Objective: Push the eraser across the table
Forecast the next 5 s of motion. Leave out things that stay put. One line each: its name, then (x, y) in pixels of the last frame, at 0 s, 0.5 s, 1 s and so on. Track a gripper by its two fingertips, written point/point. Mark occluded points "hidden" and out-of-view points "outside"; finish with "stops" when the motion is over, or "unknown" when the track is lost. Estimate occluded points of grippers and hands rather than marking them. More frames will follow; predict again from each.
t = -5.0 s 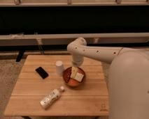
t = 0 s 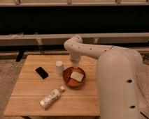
robot's right gripper: (74, 69)/(76, 65) (71, 67)/(74, 59) (64, 68)/(67, 55) (56, 68)/(57, 55) (50, 69)/(50, 56) (46, 71)/(45, 59) (47, 68)/(47, 62) (46, 67)/(46, 66) (45, 68)/(45, 68) stops

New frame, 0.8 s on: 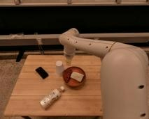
robot's right gripper: (67, 68)/(70, 55) (58, 68)/(60, 55) (52, 69)/(53, 56) (48, 70)/(48, 57) (47, 69)/(47, 61) (46, 67)/(46, 65) (45, 68)/(45, 67) (45, 69)/(45, 68) (44, 69)/(44, 68) stops

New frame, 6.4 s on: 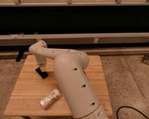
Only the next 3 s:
robot's right gripper: (43, 71)/(43, 70) (44, 71)/(43, 67) (44, 67)/(44, 66) (43, 68)/(43, 68) (44, 69)/(44, 69) (44, 70)/(43, 70) (43, 71)/(43, 71)

